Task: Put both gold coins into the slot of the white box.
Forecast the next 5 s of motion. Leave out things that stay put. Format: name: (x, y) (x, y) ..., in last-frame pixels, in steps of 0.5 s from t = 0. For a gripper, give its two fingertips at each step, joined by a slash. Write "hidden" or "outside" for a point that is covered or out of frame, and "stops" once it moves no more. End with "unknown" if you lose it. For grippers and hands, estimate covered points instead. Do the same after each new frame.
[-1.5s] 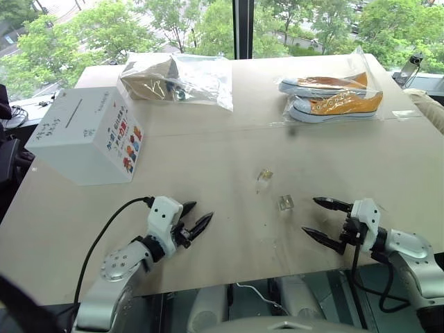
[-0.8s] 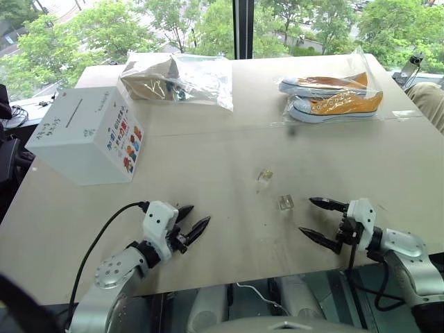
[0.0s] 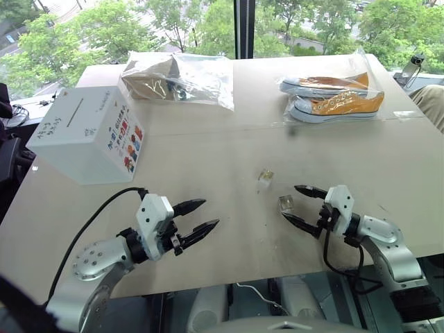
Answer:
gold coin: (287, 202) (276, 192) (265, 182) (255, 176) hidden (248, 183) (216, 148) hidden hidden hidden hidden
left gripper: (206, 200)/(219, 220) (219, 184)/(233, 202) (233, 168)/(246, 183) (246, 156)/(258, 169) (256, 166)/(259, 170) (254, 164)/(256, 166) (220, 130)/(221, 132) (110, 60)/(113, 61) (70, 68)/(74, 69) (60, 81)/(64, 82) (59, 89)/(63, 90)
right gripper: (294, 187)/(281, 212) (281, 181)/(271, 200) (268, 176)/(262, 188) (257, 173)/(253, 180) (253, 178)/(248, 185) (253, 179)/(246, 184) (252, 160)/(248, 180) (257, 85)/(239, 112) (246, 94)/(233, 125) (243, 98)/(232, 129) (243, 98)/(231, 129)

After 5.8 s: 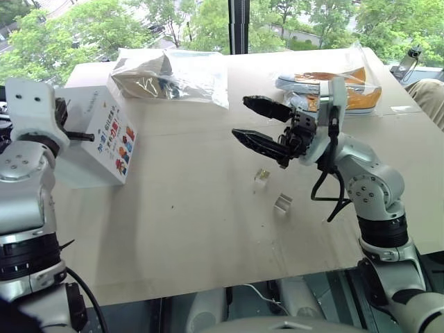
gold coin: (264, 173) (262, 173) (262, 173) (262, 173) (262, 173) (262, 173) (262, 173) (262, 173) (262, 173) (255, 165) (235, 147)
left gripper: (60, 99)/(64, 101) (51, 105)/(55, 106) (50, 107)/(54, 109) (42, 111)/(64, 106) (73, 88)/(114, 96) (153, 154)/(181, 175) (174, 170)/(196, 194) (176, 170)/(199, 194) (177, 169)/(200, 194) (178, 161)/(199, 180) (186, 135)/(196, 139)
right gripper: (243, 99)/(232, 130) (243, 100)/(232, 131) (243, 99)/(231, 132) (244, 100)/(232, 133) (248, 117)/(236, 148) (256, 149)/(244, 176) (262, 160)/(251, 185) (261, 164)/(255, 182) (260, 167)/(256, 178) (253, 159)/(250, 170) (232, 140)/(229, 153)

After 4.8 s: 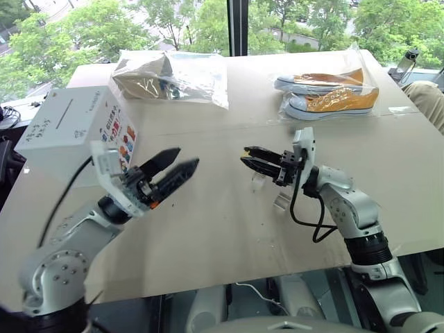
gold coin: (246, 153) (230, 143) (222, 135) (223, 150) (225, 161) (224, 161) (223, 160) (223, 158) (220, 150) hidden hidden
left gripper: (180, 148)/(199, 159) (191, 131)/(204, 140) (200, 123)/(217, 141) (211, 140)/(219, 153) (219, 154)/(219, 160) (219, 155)/(220, 160) (220, 155)/(221, 160) (223, 155)/(223, 159) (220, 146)/(221, 149) (174, 110)/(176, 113) (118, 94)/(121, 96)
right gripper: (244, 148)/(240, 158) (227, 134)/(225, 149) (219, 125)/(216, 142) (219, 139)/(219, 159) (220, 150)/(221, 171) (219, 150)/(220, 171) (217, 149)/(219, 170) (217, 147)/(219, 168) (220, 141)/(220, 180) (235, 119)/(228, 161) (243, 105)/(232, 141)

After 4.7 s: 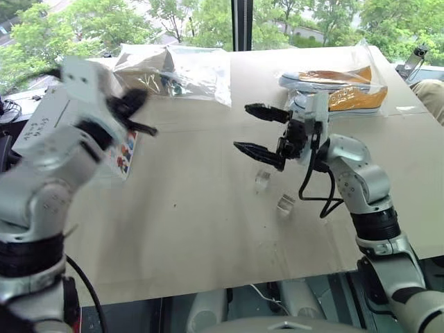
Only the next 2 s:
left gripper: (144, 90)/(146, 93) (101, 96)/(104, 98) (63, 104)/(67, 105) (45, 111)/(67, 108) (40, 112)/(76, 104)
right gripper: (245, 107)/(233, 143) (241, 104)/(231, 139) (237, 101)/(228, 137) (238, 100)/(229, 137) (256, 107)/(246, 140)

